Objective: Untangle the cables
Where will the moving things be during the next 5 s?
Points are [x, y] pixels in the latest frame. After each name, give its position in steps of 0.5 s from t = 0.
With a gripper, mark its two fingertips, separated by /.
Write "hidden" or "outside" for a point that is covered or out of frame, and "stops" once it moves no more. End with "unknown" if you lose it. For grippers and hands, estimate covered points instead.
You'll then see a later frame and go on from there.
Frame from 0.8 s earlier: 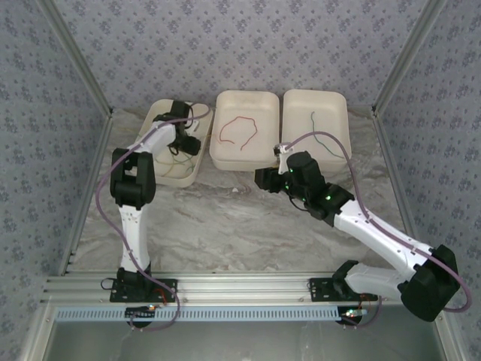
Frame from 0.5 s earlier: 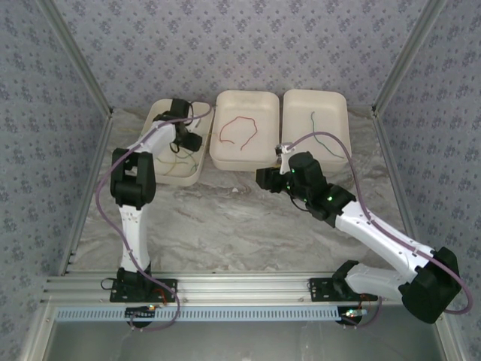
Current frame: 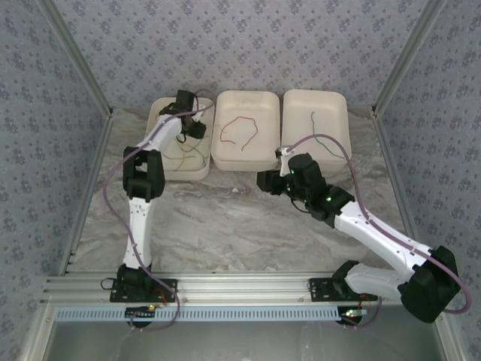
tangled yellow and green cables: [180, 143] [180, 141] [180, 141] [180, 141] [178, 138] stops
robot's left gripper: [191, 129]/[200, 133] [182, 130]/[184, 130] [206, 114]/[219, 115] [206, 125]/[218, 128] [212, 126]/[214, 127] [212, 125]/[212, 125] [211, 123]/[212, 123] [211, 118]/[211, 118] [209, 114]/[209, 114] [191, 119]/[193, 117] [175, 126]/[194, 113]
robot's right gripper: [258, 174]/[269, 173] [259, 178]/[270, 177] [260, 179]/[271, 178] [263, 181]/[273, 180] [265, 182]/[275, 180] [264, 183]/[275, 182] [264, 179]/[274, 179] [264, 177]/[274, 177] [265, 176]/[275, 176] [265, 176]/[275, 176] [294, 169]/[319, 171]

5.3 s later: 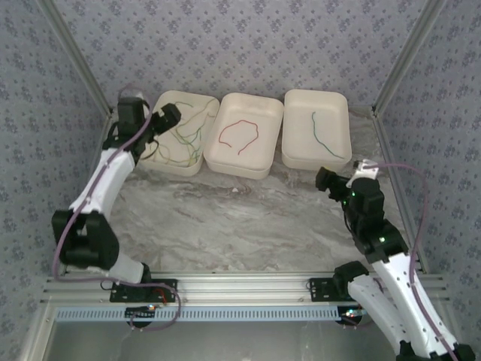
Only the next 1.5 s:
robot's left gripper: [154, 125]/[175, 111] [137, 155]/[166, 148] [134, 187]/[161, 183] [133, 167]/[159, 165]
robot's right gripper: [325, 168]/[353, 176] [334, 182]/[363, 188] [326, 184]/[353, 187] [322, 179]/[347, 181]

